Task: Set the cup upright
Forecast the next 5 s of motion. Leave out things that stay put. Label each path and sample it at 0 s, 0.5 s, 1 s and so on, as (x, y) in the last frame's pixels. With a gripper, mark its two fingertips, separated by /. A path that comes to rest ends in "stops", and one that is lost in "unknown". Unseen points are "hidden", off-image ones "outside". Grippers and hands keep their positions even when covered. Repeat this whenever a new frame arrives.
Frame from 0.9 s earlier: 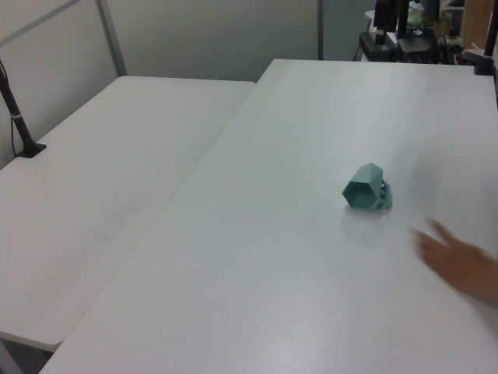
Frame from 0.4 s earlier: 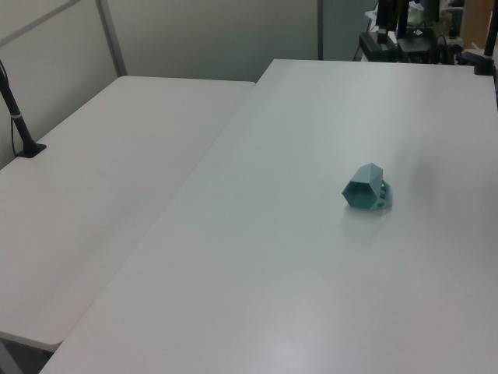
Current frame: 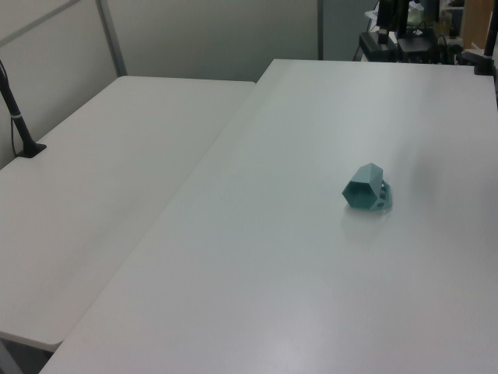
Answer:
teal hexagonal cup: (366, 188) (366, 188) (366, 188) (366, 188) (366, 188) (366, 188) (366, 188) hidden hidden (360, 158) (357, 142)
gripper: (400, 27)/(390, 38) (390, 35)/(380, 50) (369, 64)/(356, 90) (362, 106)/(351, 145) (358, 135)/(348, 176) (362, 155)/(353, 194) (365, 159)/(358, 196) (367, 168)/(363, 193) (366, 174)/(365, 178) (365, 169)/(364, 172) (361, 128)/(360, 130)

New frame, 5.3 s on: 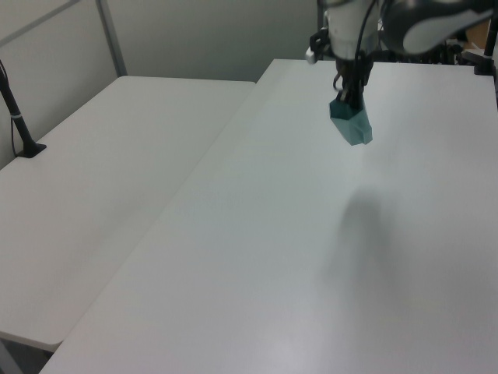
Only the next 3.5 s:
teal hexagonal cup: (352, 121) (348, 119) (359, 132) (362, 146) stops
gripper: (361, 102)/(360, 103) (361, 106)/(360, 106) (374, 125)/(373, 125) (375, 137)/(374, 138) (378, 137)/(372, 140) (381, 116)/(363, 125) (388, 50)/(374, 62) unknown

